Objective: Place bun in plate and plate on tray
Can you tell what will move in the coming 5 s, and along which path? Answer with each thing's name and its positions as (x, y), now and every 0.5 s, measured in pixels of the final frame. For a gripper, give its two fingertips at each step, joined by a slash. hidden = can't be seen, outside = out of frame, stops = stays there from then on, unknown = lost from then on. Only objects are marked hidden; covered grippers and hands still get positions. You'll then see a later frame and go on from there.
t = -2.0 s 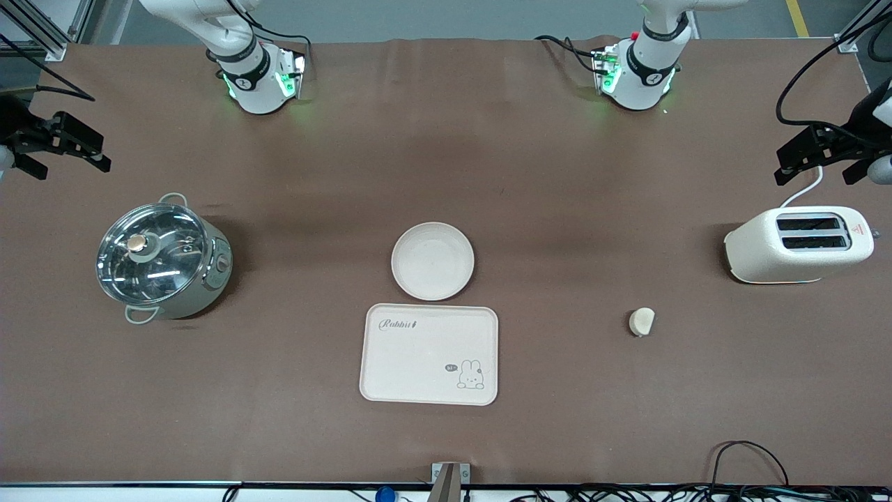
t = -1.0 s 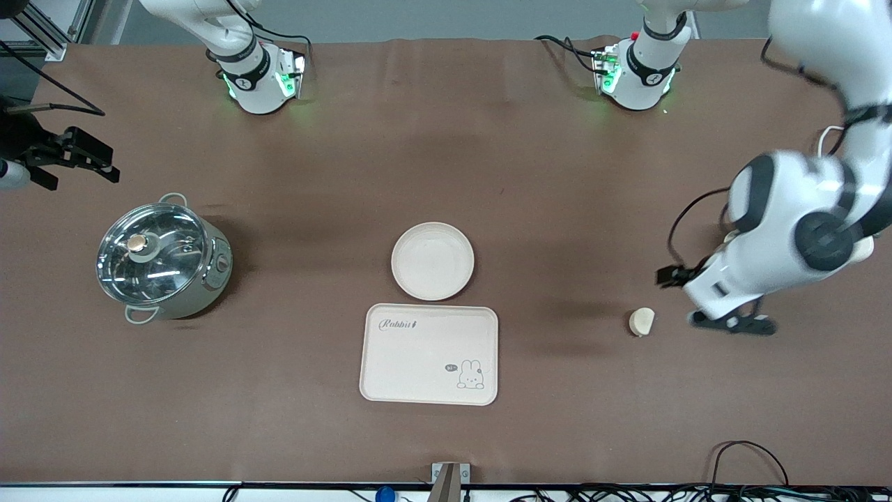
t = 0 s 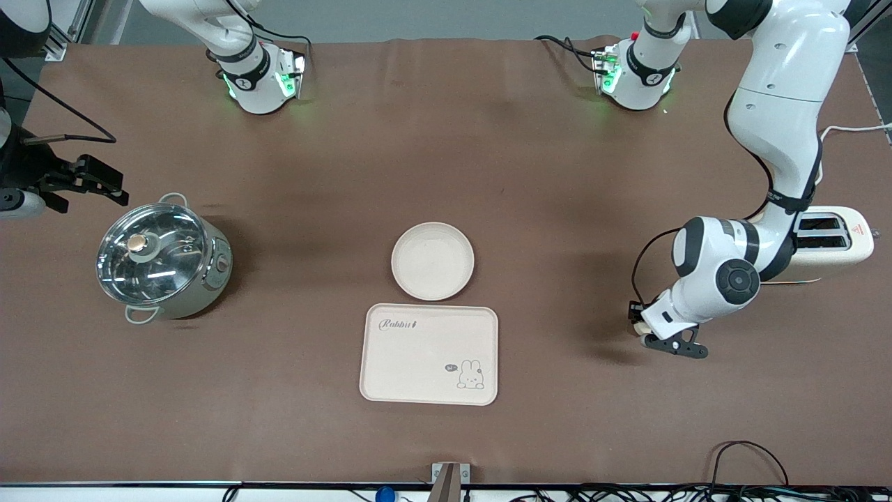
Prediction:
small white bun: (641, 322) (594, 326) hidden hidden (435, 272) stops
robot's left gripper: (634, 321)/(652, 324) (592, 325)/(597, 325) (471, 271)/(475, 271) (441, 270)/(454, 266) (430, 269)/(465, 258) (493, 283)/(535, 276) (648, 271)/(702, 267) (728, 215)/(790, 213) (767, 176)/(830, 177) (764, 180)/(828, 182) (768, 182)/(832, 184)
robot's right gripper: (70, 208)/(125, 201) (78, 211)/(131, 204) (115, 247)/(166, 238) (172, 274)/(219, 263) (193, 289)/(238, 277) (202, 294)/(246, 283) (262, 294)/(300, 283) (319, 285)/(347, 275) (370, 279)/(390, 272) (384, 275)/(401, 269) (387, 274)/(401, 268)

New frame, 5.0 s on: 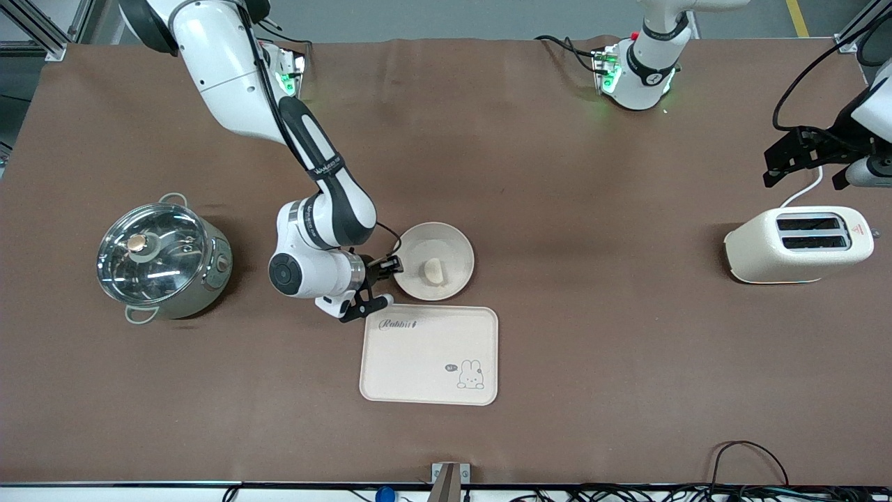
small white bun: (435, 272) (435, 272) (433, 271) (435, 267) (438, 275) (439, 303) (412, 336) (417, 350) (420, 359) (422, 359) (413, 364)
round cream plate: (432, 261) (432, 261) (432, 260) (436, 260) (440, 264) (444, 291) (419, 325) (423, 339) (426, 349) stops
robot's right gripper: (387, 274)/(401, 268) (387, 273)/(399, 268) (393, 271)/(398, 269) (398, 269)/(399, 269) (403, 270)/(404, 270) (403, 297)/(405, 296) (374, 328)/(375, 328) (384, 349)/(386, 349) (384, 353)/(386, 353) (385, 345)/(388, 345) (371, 348)/(396, 342)

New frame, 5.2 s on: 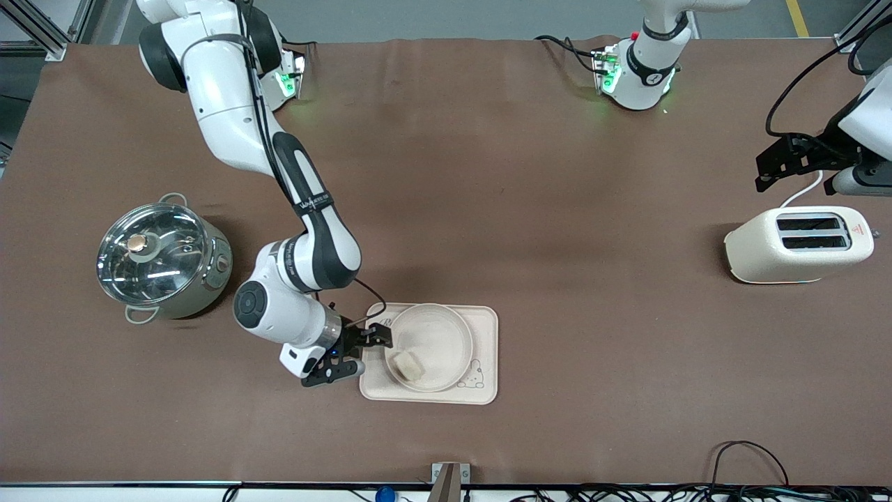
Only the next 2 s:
robot's right gripper: (360, 353)/(390, 344) (304, 359)/(340, 349) (208, 338)/(256, 326) (86, 230)/(139, 220) (42, 170)/(99, 162)

